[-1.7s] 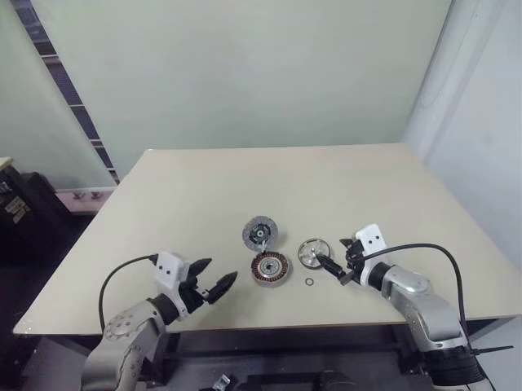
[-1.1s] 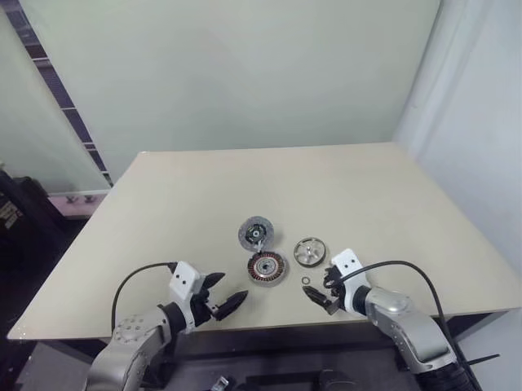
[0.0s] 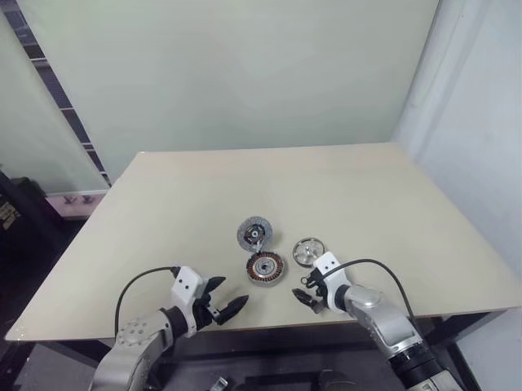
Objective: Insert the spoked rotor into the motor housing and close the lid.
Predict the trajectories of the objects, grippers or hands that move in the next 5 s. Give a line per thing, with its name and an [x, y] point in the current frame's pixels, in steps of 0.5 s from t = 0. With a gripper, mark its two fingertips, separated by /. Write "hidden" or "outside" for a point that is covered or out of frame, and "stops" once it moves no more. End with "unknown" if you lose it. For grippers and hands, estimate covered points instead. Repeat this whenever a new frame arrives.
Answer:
small metal ring washer: [305, 280] [304, 280] [293, 267] [277, 255] [267, 261] [263, 264] stops
left gripper: [226, 278]/[249, 296] [226, 279]/[249, 296] [223, 276]/[246, 293] [219, 270]/[243, 287] [211, 269]/[236, 286] [206, 267]/[231, 283] [205, 266]/[230, 281] stops
right gripper: [292, 290]/[311, 274] [299, 285]/[307, 277] [290, 271]/[295, 266] [274, 258]/[279, 254] [264, 263]/[268, 259] [260, 265]/[264, 261] [260, 267]/[264, 263] [261, 268]/[265, 264] [261, 268]/[265, 264] [260, 267]/[264, 263] [257, 265]/[261, 261]

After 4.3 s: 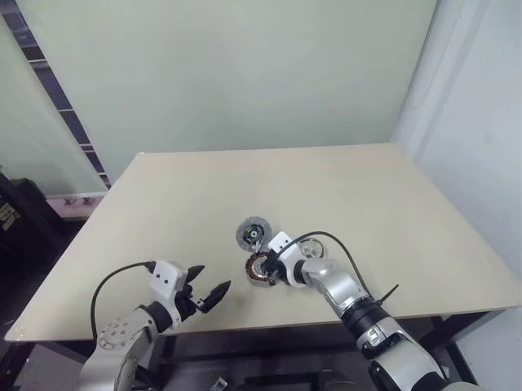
silver spoked rotor: [309, 253] [309, 253] [309, 253] [309, 253] [309, 253] [309, 253] [308, 252] [306, 250] [280, 247] [261, 255] [261, 260]
left gripper: [205, 266]/[231, 281] [205, 264]/[231, 279] [206, 262]/[232, 277] [209, 260]/[234, 276] [214, 258]/[239, 274] [219, 256]/[243, 273] [222, 256]/[245, 273] [222, 256]/[245, 273] [219, 258]/[243, 275] [215, 262]/[239, 278] [214, 262]/[239, 278]
right gripper: [261, 268]/[265, 264] [258, 266]/[262, 262] [258, 266]/[262, 261] [273, 254]/[282, 247] [295, 230]/[312, 220] [309, 234]/[326, 228] [310, 244]/[320, 251] [316, 248]/[319, 250] [291, 245]/[294, 248] [269, 252]/[272, 255] [270, 257]/[273, 260]

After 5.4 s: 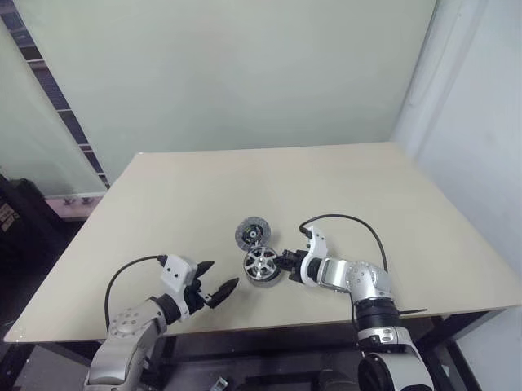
left gripper: [214, 261]/[239, 278] [214, 261]/[239, 278] [214, 261]/[239, 276] [209, 259]/[233, 275] [210, 261]/[235, 277] [216, 265]/[239, 282] [221, 270]/[243, 286] [223, 274]/[241, 288] [227, 284]/[236, 290] [231, 286]/[232, 288] [231, 287]/[232, 288]
right gripper: [273, 260]/[276, 262] [265, 257]/[272, 262] [267, 247]/[270, 250] [257, 263]/[260, 261] [260, 265]/[264, 263] [268, 271]/[271, 253] [273, 293]/[275, 254] [269, 292]/[273, 255] [266, 291]/[271, 256] [265, 290]/[271, 257] [265, 284]/[269, 257]

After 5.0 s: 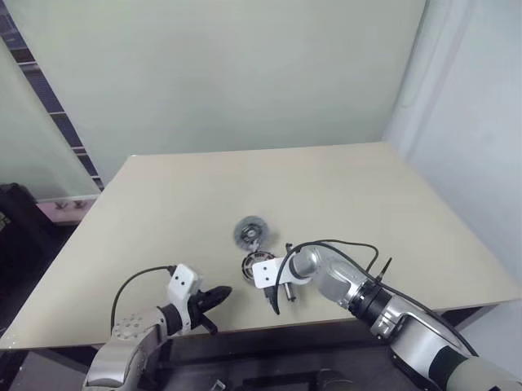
silver spoked rotor: [261, 267] [272, 263] [277, 268] [277, 274] [277, 278] [277, 278] [276, 277] [272, 277] [266, 276] stops
motor housing with copper coils: [262, 270] [272, 266] [277, 271] [277, 276] [277, 280] [277, 280] [277, 280] [273, 279] [267, 278] stops
round grey motor lid: [251, 233] [284, 235] [293, 239] [295, 244] [297, 248] [297, 248] [296, 248] [294, 249] [291, 251] [291, 254] [292, 260]
left gripper: [231, 287]/[232, 288] [232, 286]/[233, 288] [234, 285]/[236, 287] [238, 286]/[239, 288] [241, 285]/[242, 287] [241, 283]/[242, 286] [240, 286]/[242, 288] [240, 285]/[241, 288] [240, 285]/[241, 288] [239, 284]/[240, 287] [234, 284]/[235, 286]
right gripper: [265, 284]/[269, 257] [269, 281]/[274, 254] [272, 284]/[276, 255] [273, 289]/[278, 258] [277, 298]/[280, 261] [281, 314]/[282, 263] [277, 307]/[279, 264] [269, 293]/[275, 264] [258, 291]/[270, 263] [249, 294]/[269, 262] [250, 281]/[275, 249]

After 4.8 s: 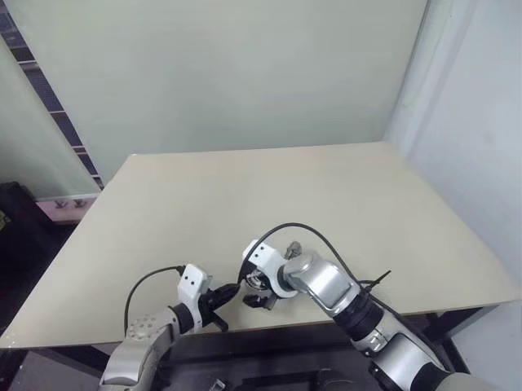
round grey motor lid: [293, 258] [292, 262] [288, 263] [274, 262] [263, 270] [263, 270] [263, 270] [262, 273] [261, 276] stops
left gripper: [239, 283]/[240, 286] [227, 284]/[228, 286] [223, 279]/[224, 281] [220, 278]/[222, 279] [219, 276]/[220, 279] [219, 276]/[220, 278] [220, 275]/[222, 277] stops
right gripper: [243, 300]/[270, 261] [261, 253]/[283, 232] [312, 233]/[329, 214] [276, 270]/[291, 249] [262, 277]/[275, 253] [254, 273]/[274, 251] [250, 276]/[273, 255] [250, 280]/[268, 259] [250, 283]/[263, 262] stops

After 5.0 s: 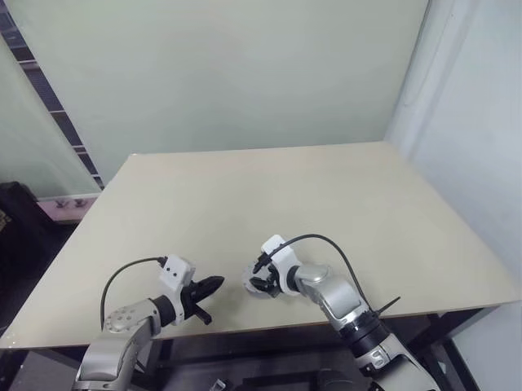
left gripper: [223, 276]/[224, 279] [223, 275]/[225, 278] [227, 275]/[229, 277] [239, 273]/[240, 275] [246, 273]/[248, 275] [253, 273]/[255, 275] [254, 273]/[256, 275] [254, 273]/[256, 275] [254, 274]/[255, 277] [252, 274]/[253, 276] [245, 272]/[251, 276]
right gripper: [250, 279]/[260, 259] [249, 279]/[259, 259] [250, 279]/[260, 259] [252, 280]/[262, 259] [255, 281]/[265, 260] [257, 282]/[268, 261] [264, 273]/[280, 256] [274, 267]/[291, 275] [270, 264]/[287, 281] [274, 263]/[281, 273] [274, 263]/[278, 270]

